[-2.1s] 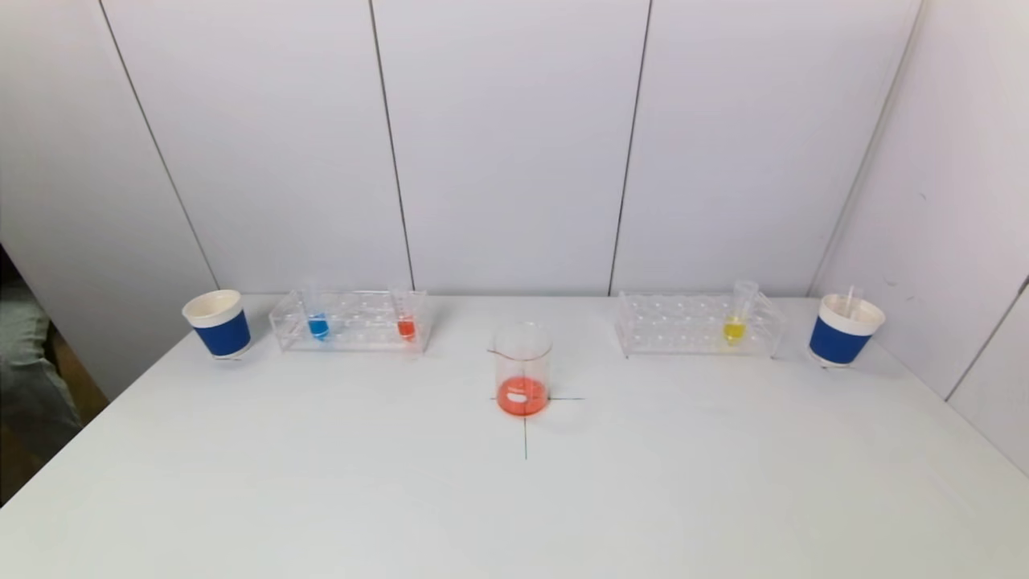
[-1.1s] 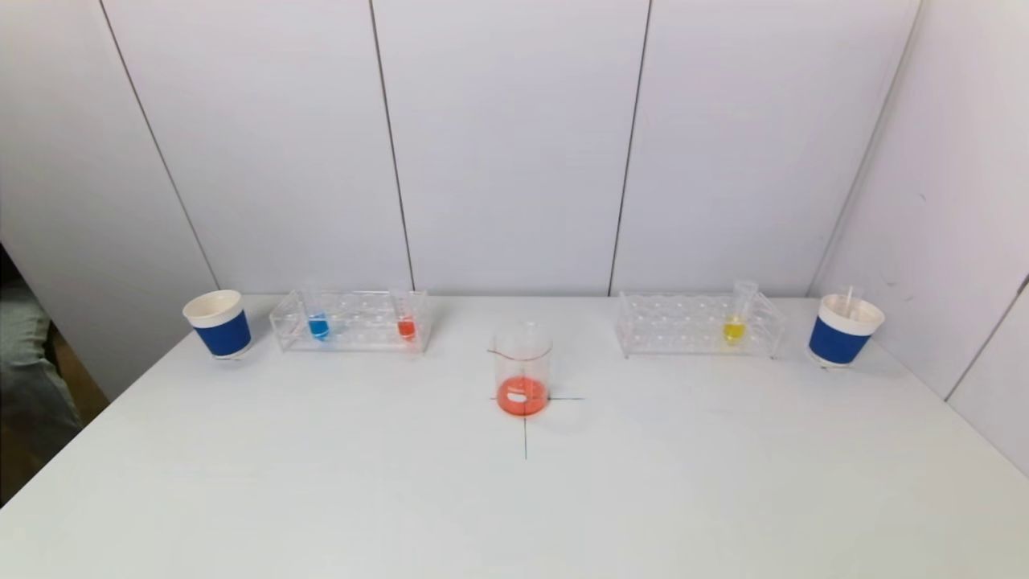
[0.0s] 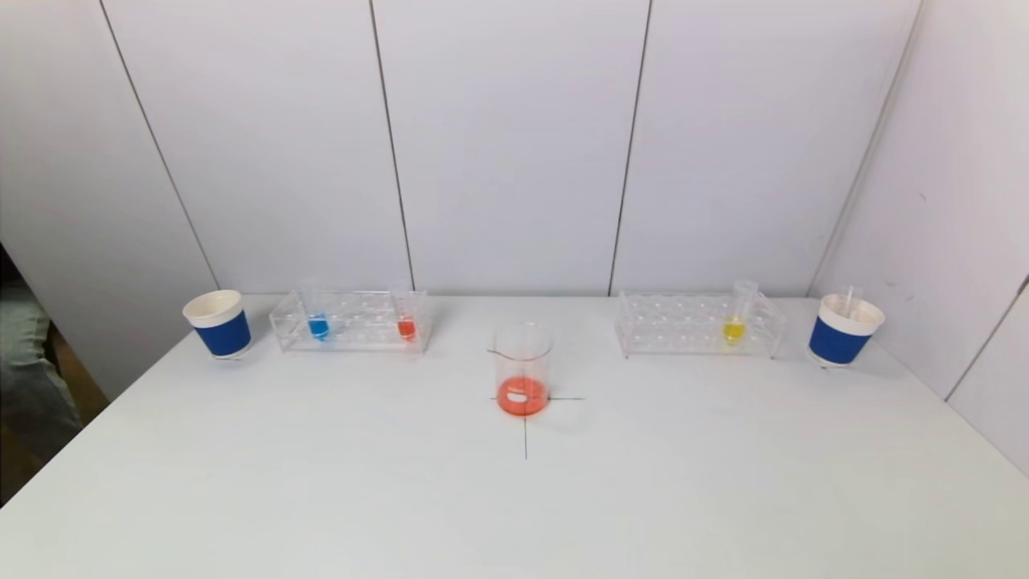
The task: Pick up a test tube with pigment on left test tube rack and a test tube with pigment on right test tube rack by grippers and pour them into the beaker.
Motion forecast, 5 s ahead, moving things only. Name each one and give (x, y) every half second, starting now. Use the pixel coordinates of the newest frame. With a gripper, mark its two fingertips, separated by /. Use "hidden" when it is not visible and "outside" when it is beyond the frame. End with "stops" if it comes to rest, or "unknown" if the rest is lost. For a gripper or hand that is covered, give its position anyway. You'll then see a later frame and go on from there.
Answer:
robot's left gripper: outside outside outside outside outside outside/(111, 239) (130, 215)/(217, 219) (180, 240)/(250, 245) (210, 260)/(272, 265) (234, 278)/(291, 284) (247, 287)/(302, 292)

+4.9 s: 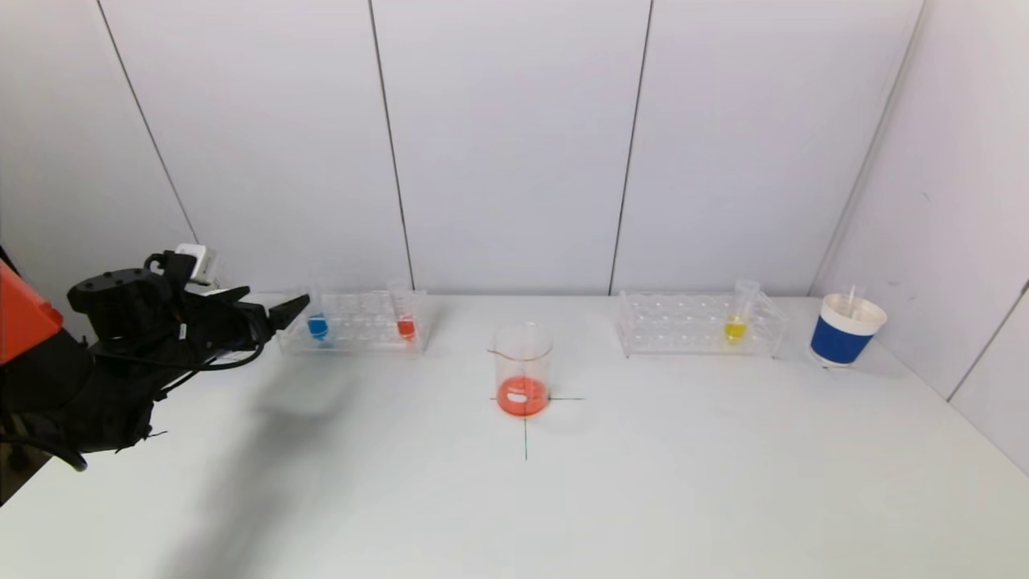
robot's left gripper: (245, 285)/(300, 291) (259, 290)/(312, 296) (265, 286)/(318, 294) (266, 281)/(319, 289) (271, 282)/(323, 290) (276, 282)/(328, 290) stops

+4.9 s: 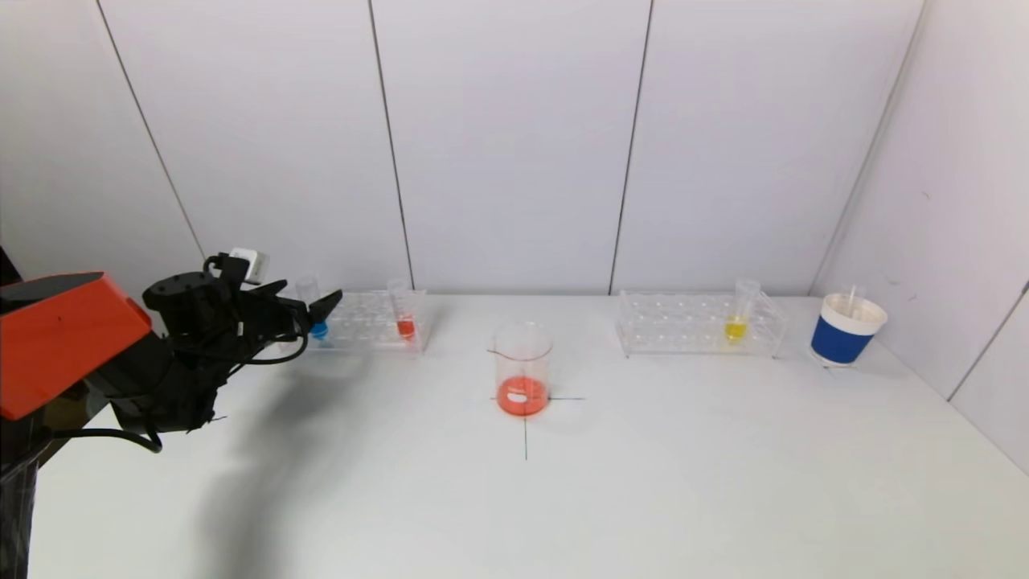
test tube with blue pigment: (314, 310) (314, 309) (314, 309) (314, 309) (312, 305) (312, 285) (328, 246) (344, 207) (370, 182) (409, 180) (423, 191)
robot's left gripper: (282, 278)/(333, 286) (290, 280)/(328, 286) (304, 281)/(316, 283) (305, 282)/(316, 284) (304, 280)/(315, 281) (296, 255)/(308, 257) (290, 212)/(303, 214) (315, 164)/(327, 166) (371, 138)/(385, 144) (411, 142)/(424, 152) (431, 157)/(442, 170)

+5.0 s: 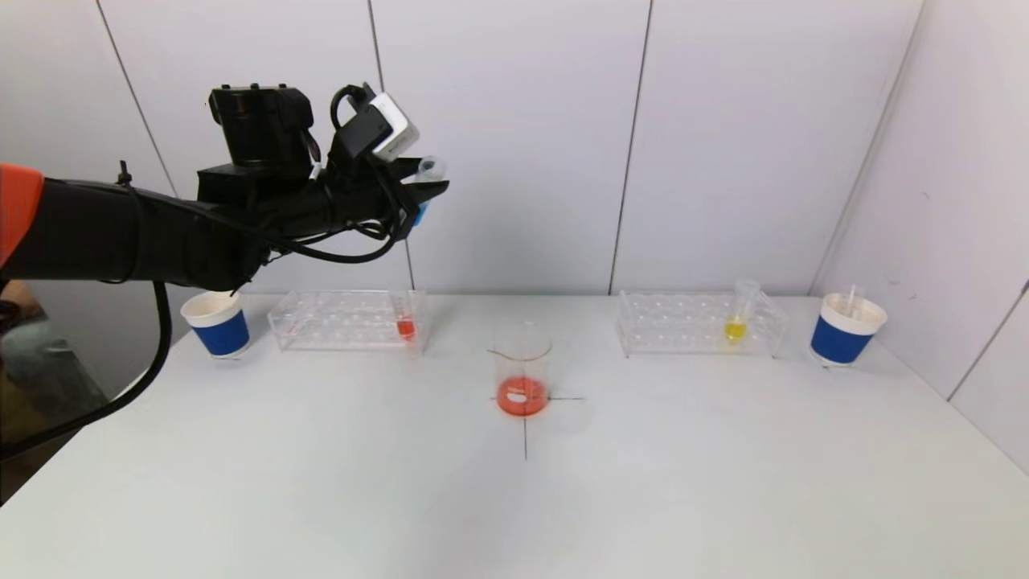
test tube with blue pigment: (423, 191) (444, 205) (460, 211) (470, 224) (478, 240) (483, 255) (486, 268) stops
robot's left gripper: (431, 157)/(442, 170) (456, 176)/(465, 192) (480, 180)/(488, 197) (490, 201)/(497, 219) (501, 216)/(506, 234) (506, 237)/(509, 254) (507, 256)/(509, 272) stops

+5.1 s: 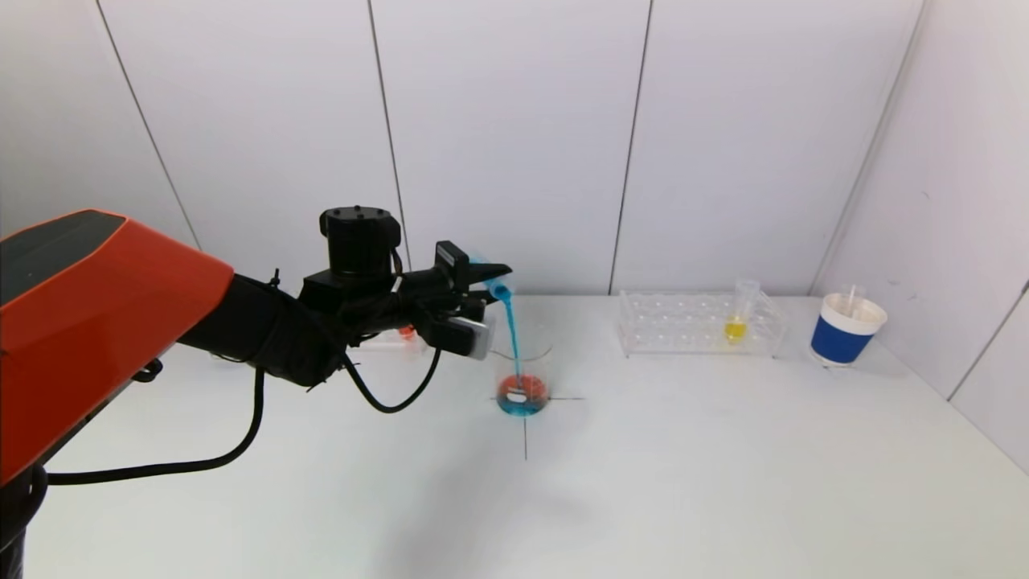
test tube with blue pigment: (487, 275) (493, 284) (492, 290) (491, 291) (489, 287) (485, 284) (480, 282) (475, 276) (459, 240) (439, 211) (393, 173)
robot's left gripper: (507, 265)/(505, 280) (513, 272)/(510, 287) (513, 282)/(509, 296) (512, 283)/(507, 297) (511, 279)/(506, 293) (510, 277)/(505, 291) (499, 271)/(496, 286) (495, 260)/(493, 276) (481, 220)/(485, 237) (451, 182)/(461, 198) (397, 130)/(413, 141)

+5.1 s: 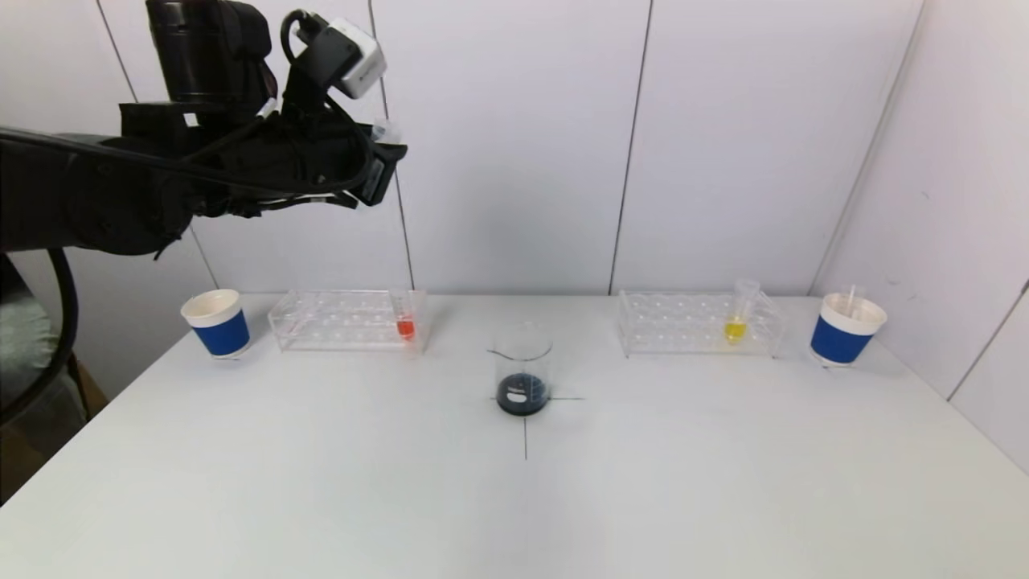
test tube with blue pigment: (379, 162) (299, 155) (241, 171) (194, 198) (169, 223) (187, 250) (202, 278) (209, 297) stops
robot's left gripper: (372, 120)/(389, 130) (284, 102)/(302, 108) (201, 124)/(220, 126) (160, 161)/(179, 162) (152, 188)/(170, 187) (173, 217)/(189, 216) (187, 246)/(202, 244) (193, 264)/(208, 263) stops

